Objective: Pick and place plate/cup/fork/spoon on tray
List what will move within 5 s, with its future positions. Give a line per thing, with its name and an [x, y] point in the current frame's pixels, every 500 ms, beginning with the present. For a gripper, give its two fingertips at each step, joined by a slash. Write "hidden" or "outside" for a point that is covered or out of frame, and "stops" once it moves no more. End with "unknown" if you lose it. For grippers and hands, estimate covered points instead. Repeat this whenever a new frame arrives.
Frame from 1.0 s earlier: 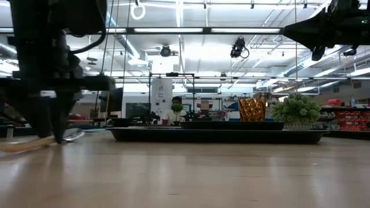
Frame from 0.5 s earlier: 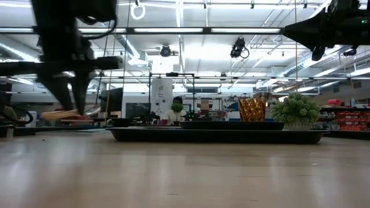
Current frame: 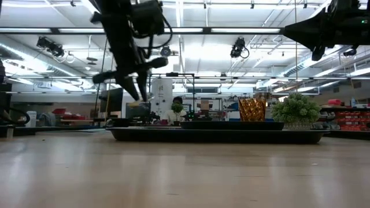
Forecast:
robot's left gripper: [139, 102]/[143, 101] [152, 127]/[156, 126] [147, 129]/[151, 129] [144, 136]/[150, 135] [140, 127]/[151, 125] [157, 92]/[162, 89] [180, 12]/[179, 5] [175, 1]/outside [130, 13]/[123, 6] [95, 24]/[83, 18] [87, 50]/[77, 44]

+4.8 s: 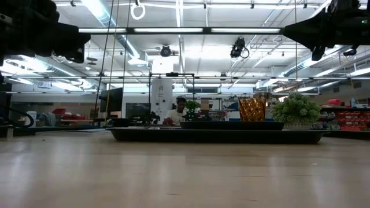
robot's left gripper: [91, 36]/[79, 30] [88, 51]/[78, 46] [89, 43]/[79, 37] stops
robot's right gripper: [284, 29]/[283, 33] [284, 29]/[283, 33] [284, 29]/[283, 33] [283, 36]/[283, 39] [288, 49]/[286, 52] stops

